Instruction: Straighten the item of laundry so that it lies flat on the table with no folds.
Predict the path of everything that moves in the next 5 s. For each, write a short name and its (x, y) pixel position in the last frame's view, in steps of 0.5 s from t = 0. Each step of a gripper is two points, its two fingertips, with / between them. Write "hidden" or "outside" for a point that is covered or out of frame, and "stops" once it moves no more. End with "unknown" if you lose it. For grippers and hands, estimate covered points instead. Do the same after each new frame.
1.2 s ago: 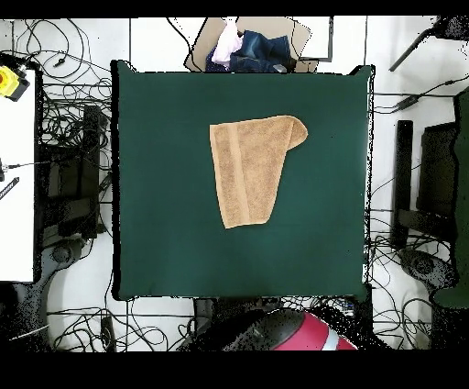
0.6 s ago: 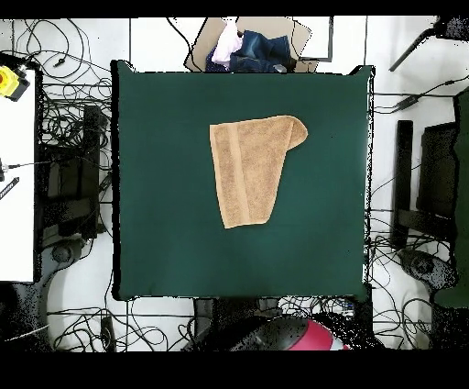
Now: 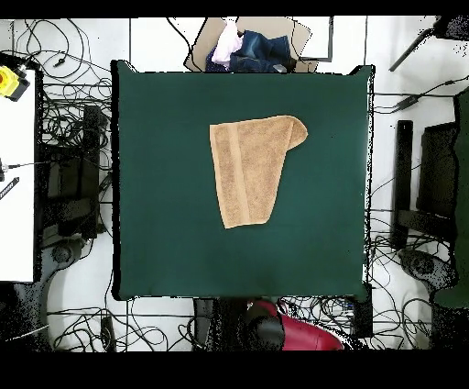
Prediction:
gripper: (260, 303)/(273, 303) (277, 252)/(290, 252) (278, 212)/(291, 211) (278, 201)/(290, 200) (279, 200)/(291, 200) (278, 200)/(291, 201) (278, 200)/(290, 202) (276, 199)/(288, 201) (274, 197)/(286, 199) stops

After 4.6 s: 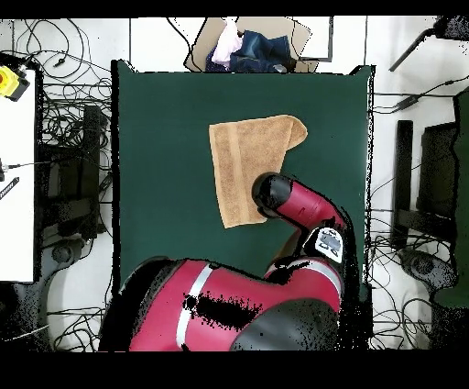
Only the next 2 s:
tan towel: (251, 164) (251, 164) (251, 164) (244, 154) (234, 138)
gripper: (272, 196)/(285, 199) (272, 196)/(284, 199) (272, 195)/(284, 199) (256, 182)/(268, 187) (234, 161)/(245, 166)

